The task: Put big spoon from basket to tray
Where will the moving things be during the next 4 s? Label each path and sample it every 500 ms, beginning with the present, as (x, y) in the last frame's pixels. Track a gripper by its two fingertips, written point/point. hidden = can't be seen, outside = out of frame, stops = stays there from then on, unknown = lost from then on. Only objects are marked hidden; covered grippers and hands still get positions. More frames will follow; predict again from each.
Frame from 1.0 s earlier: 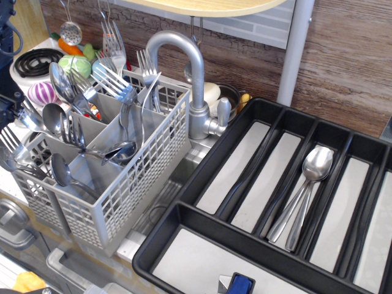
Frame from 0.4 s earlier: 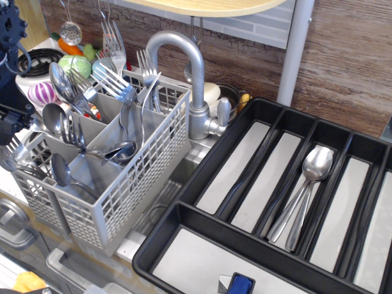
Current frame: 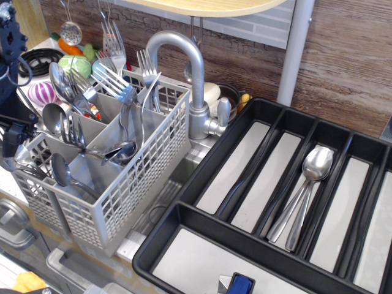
big metal spoon: (32, 174) (31, 172) (29, 161) (27, 85) (86, 21) (167, 52) (233, 95) (247, 147) (250, 175)
black robot gripper: (0, 153)/(9, 157) (0, 151)/(1, 154) (0, 125)/(0, 127) (0, 38)/(0, 40) outside outside (196, 44)/(205, 45) (217, 106)/(226, 108) (225, 145)/(233, 148)

